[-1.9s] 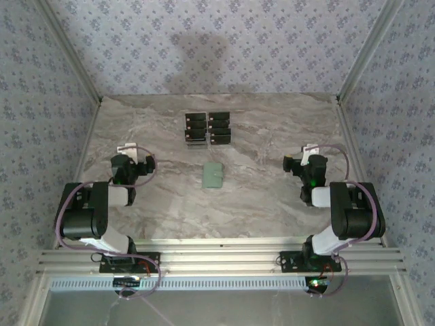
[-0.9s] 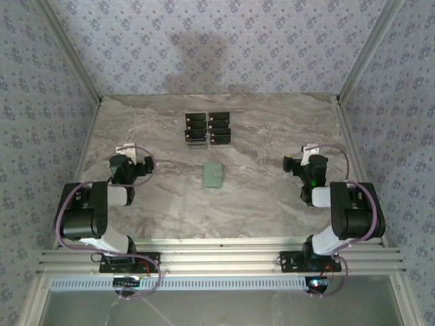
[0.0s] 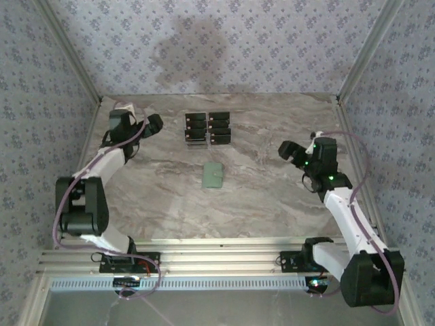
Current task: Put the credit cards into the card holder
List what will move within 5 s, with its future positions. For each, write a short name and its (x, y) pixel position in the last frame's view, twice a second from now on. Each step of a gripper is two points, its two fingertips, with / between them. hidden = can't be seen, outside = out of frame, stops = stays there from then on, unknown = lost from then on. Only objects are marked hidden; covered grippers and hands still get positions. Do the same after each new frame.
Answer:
clear tiered stand with black cards: (208, 130) (208, 130) (210, 130) (223, 132) (236, 134) (247, 138) (261, 142) (270, 145) stops
robot's left gripper: (139, 127)/(158, 119) (165, 123)/(178, 111) (181, 119)/(192, 107) (191, 116)/(202, 105) (212, 120)/(224, 110) (242, 126)/(255, 117) (241, 128)/(254, 119) (207, 113)/(222, 103) (170, 136)/(191, 127) (150, 158)/(172, 148) (149, 160)/(171, 150)
robot's right gripper: (284, 146)/(302, 156) (264, 162)/(283, 169) (266, 167)/(286, 174) (267, 168)/(288, 175) (271, 172)/(292, 179) (273, 172)/(294, 180) (273, 177)/(291, 184) (251, 172)/(270, 175) (221, 164)/(238, 163) (213, 174)/(227, 170) (211, 173)/(225, 170)

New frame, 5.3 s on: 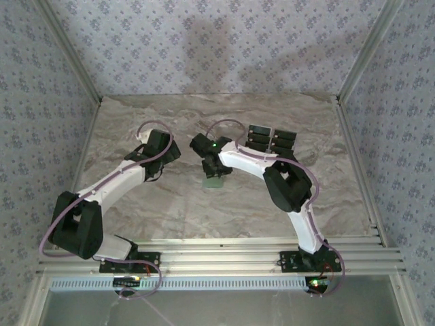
green card holder: (213, 175) (215, 172) (218, 169) (220, 166) (219, 168) (219, 171) (219, 174) (217, 179) (217, 182) (222, 184) (222, 184)
robot's left gripper: (149, 159)/(171, 149) (151, 160)/(173, 150) (172, 165)/(191, 156) (194, 161)/(207, 153) (205, 163)/(214, 158) (216, 162)/(216, 161) (212, 164)/(216, 162) (201, 169)/(213, 164) (193, 169)/(207, 166) (191, 172)/(205, 169) (190, 174)/(204, 172)
robot's right gripper: (213, 173)/(224, 171) (220, 174)/(221, 174) (226, 166)/(227, 166) (223, 163)/(224, 163) (222, 164)/(223, 164) (234, 172)/(234, 172) (239, 173)/(240, 173) (228, 172)/(229, 172) (229, 171)/(230, 171) (252, 193)/(259, 194) (238, 181)/(246, 182)

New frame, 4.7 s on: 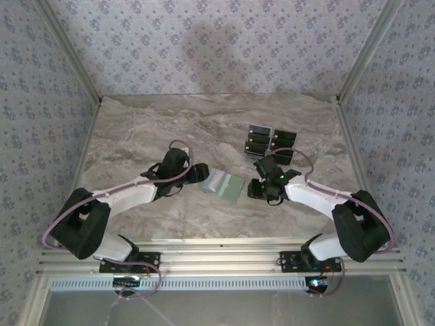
robot's left gripper: (192, 173)/(206, 170) (189, 174)/(204, 172) (189, 170)/(204, 169) (194, 174)/(208, 172) (204, 172)/(216, 170) (203, 172)/(215, 169) (202, 176)/(214, 173) (204, 175)/(214, 173) (207, 173)/(212, 172) (208, 173)/(210, 172) (208, 172)/(208, 172)
robot's right gripper: (251, 192)/(259, 194) (232, 179)/(241, 180) (233, 185)/(237, 185) (238, 185)/(241, 186) stops

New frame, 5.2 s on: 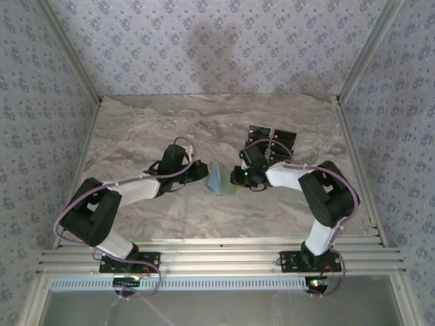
green card holder: (220, 179) (223, 181) (223, 184) (219, 191) stops
robot's left gripper: (209, 170)/(209, 170) (215, 174)/(215, 174) (208, 178)/(208, 178) (202, 184)/(202, 184) (199, 186)/(199, 186) (199, 187)/(199, 187) (199, 187)/(199, 187) (187, 186)/(201, 183) (179, 186)/(197, 186) (183, 191)/(201, 194) (185, 192)/(202, 194)
robot's right gripper: (232, 180)/(235, 181) (229, 179)/(232, 180) (242, 180)/(249, 181) (230, 180)/(240, 181) (226, 184)/(235, 184) (225, 186)/(234, 186) (220, 186)/(229, 187) (221, 185)/(230, 186) (223, 184)/(232, 185) (224, 188)/(233, 189) (219, 188)/(228, 189)

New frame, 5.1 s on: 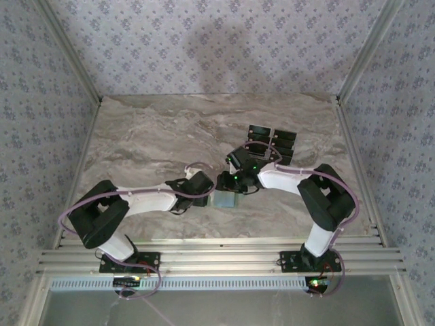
robot's left gripper: (185, 192)/(202, 194) (173, 190)/(192, 190) (164, 188)/(184, 186) (177, 188)/(197, 189) (179, 191)/(198, 193) (181, 190)/(200, 193) (181, 190)/(201, 192) (182, 190)/(201, 193) (181, 190)/(201, 192) (176, 189)/(196, 191) (177, 191)/(196, 192)
robot's right gripper: (217, 187)/(226, 189) (211, 186)/(220, 187) (200, 181)/(209, 182) (220, 184)/(229, 184) (225, 188)/(235, 188) (226, 188)/(236, 188) (226, 187)/(235, 186) (223, 189)/(232, 189) (216, 189)/(225, 190) (212, 191)/(221, 192) (207, 191)/(216, 192)

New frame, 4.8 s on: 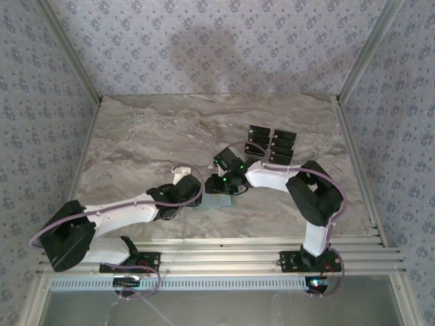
robot's left gripper: (176, 189)/(196, 191) (179, 193)/(198, 195) (188, 197)/(206, 201) (192, 197)/(210, 200) (191, 197)/(209, 201) (191, 197)/(208, 201) (178, 193)/(198, 194) (167, 198)/(188, 197) (166, 194)/(188, 192) (167, 182)/(188, 178) (168, 182)/(189, 178)
robot's right gripper: (208, 191)/(217, 191) (207, 191)/(216, 192) (207, 191)/(216, 192) (207, 191)/(216, 192) (209, 184)/(218, 186) (211, 186)/(220, 188) (199, 190)/(208, 190) (192, 192)/(202, 193) (234, 158)/(244, 157) (254, 162)/(262, 158) (253, 160)/(258, 154)

